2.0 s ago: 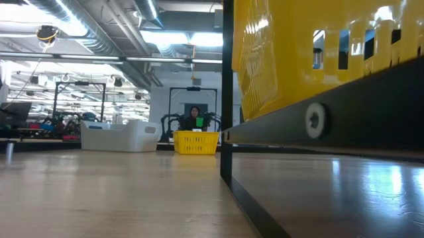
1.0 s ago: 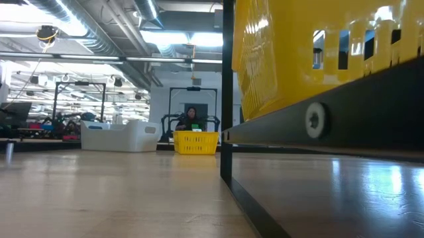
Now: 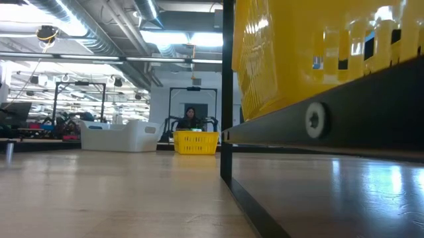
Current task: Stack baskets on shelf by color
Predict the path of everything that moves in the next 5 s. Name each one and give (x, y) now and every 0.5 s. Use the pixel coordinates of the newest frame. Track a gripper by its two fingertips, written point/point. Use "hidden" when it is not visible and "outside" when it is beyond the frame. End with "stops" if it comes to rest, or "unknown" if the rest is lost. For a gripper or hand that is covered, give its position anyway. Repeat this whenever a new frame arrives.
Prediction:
yellow slotted basket: (318, 30) (279, 30) (270, 30) stops
yellow slotted basket: (319, 52) (284, 45) (275, 45) (272, 46) stops
black metal shelf: (318, 122) (316, 110) stops
black slotted basket: hidden hidden hidden hidden hidden hidden hidden hidden hidden (8, 61) (81, 44)

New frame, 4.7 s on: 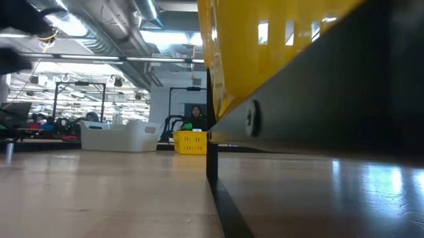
black slotted basket: (8, 61) (129, 33) (146, 25) (163, 17) (170, 12) (170, 11) (170, 12) (172, 16) hidden hidden hidden

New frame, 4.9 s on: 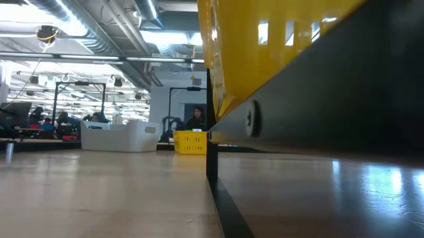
black robot gripper: outside outside outside outside outside outside outside outside (156, 41)/(160, 38) (159, 76)/(164, 74) (167, 107)/(170, 105)

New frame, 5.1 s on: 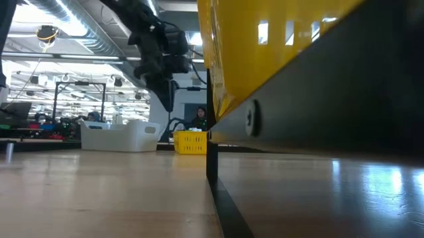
yellow slotted basket: (196, 143) (196, 143) (196, 143) (196, 143) (199, 139) (202, 137) (204, 143) (203, 140) (203, 113) (207, 48) (207, 15)
black robot gripper: (168, 112)/(172, 111) (180, 124)/(184, 122) (182, 127)/(186, 126) (184, 128)/(188, 127) (183, 135)/(187, 132) (183, 141)/(188, 137) (188, 140)/(191, 136) (188, 139)/(191, 136) (190, 109)/(193, 107) (196, 45)/(200, 43) (205, 10)/(209, 9)

